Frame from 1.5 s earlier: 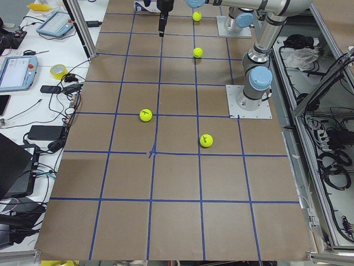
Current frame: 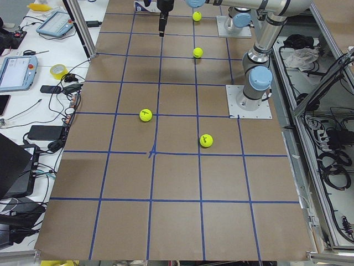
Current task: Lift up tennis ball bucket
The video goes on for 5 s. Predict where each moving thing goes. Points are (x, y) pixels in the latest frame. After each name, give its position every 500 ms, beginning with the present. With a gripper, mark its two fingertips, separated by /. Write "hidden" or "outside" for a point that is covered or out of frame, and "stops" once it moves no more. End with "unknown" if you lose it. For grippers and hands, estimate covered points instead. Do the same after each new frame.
white and blue tennis ball can: (147, 7) (147, 7) (147, 7) (147, 7) (147, 7) (147, 7) (147, 5) (146, 4) (144, 7) (142, 11) (144, 21)
robot's right gripper: (164, 2)/outside (154, 3)/outside (144, 4)/outside (142, 10)/(143, 3) (143, 12)/(144, 5) (143, 13)/(143, 6) (143, 14)/(143, 8) (141, 10)/(141, 6) (138, 9)/(137, 6) (137, 17)/(134, 13) (142, 27)/(136, 24)

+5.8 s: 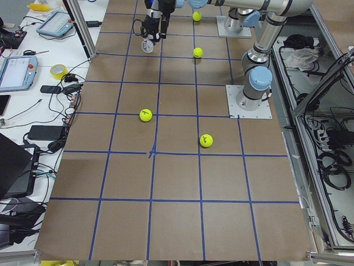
white and blue tennis ball can: (149, 43) (151, 53) (154, 59) (158, 60) (158, 60) (159, 59) (159, 59) (159, 59) (159, 59) (159, 59) hidden
robot's left gripper: (164, 39)/(166, 28) (164, 39)/(166, 28) (164, 39)/(166, 28) (164, 39)/(166, 28) (164, 39)/(166, 28) (164, 40)/(166, 29) (161, 46)/(163, 35) (159, 54)/(160, 41) (156, 61)/(156, 47) (154, 65)/(153, 50) (154, 69)/(153, 55)
robot's right gripper: (154, 48)/(147, 46) (158, 56)/(150, 54) (160, 59)/(148, 56) (161, 58)/(148, 55) (158, 49)/(146, 45) (156, 23)/(145, 19) (164, 5)/(154, 1) outside outside outside outside

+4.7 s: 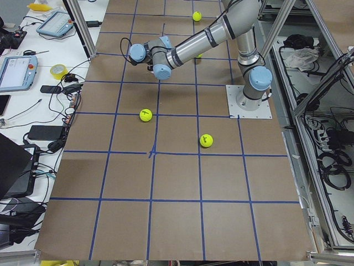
white and blue tennis ball can: (159, 59) hidden hidden hidden hidden (148, 46) (148, 54) (143, 58) stops
robot's left gripper: (154, 66)/(152, 52) (155, 69)/(153, 58) (155, 66)/(154, 63) (153, 60)/(153, 60) (148, 43)/(148, 43) (145, 35)/(145, 35) (146, 44)/(146, 44) (141, 46)/(141, 46) (140, 46)/(140, 46) (141, 48)/(142, 47) (138, 46)/(142, 39)

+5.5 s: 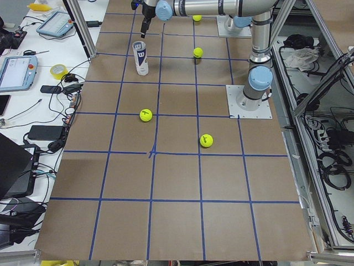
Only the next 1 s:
robot's left gripper: (143, 38)/(146, 31) (159, 33)/(162, 24) (162, 35)/(163, 25)

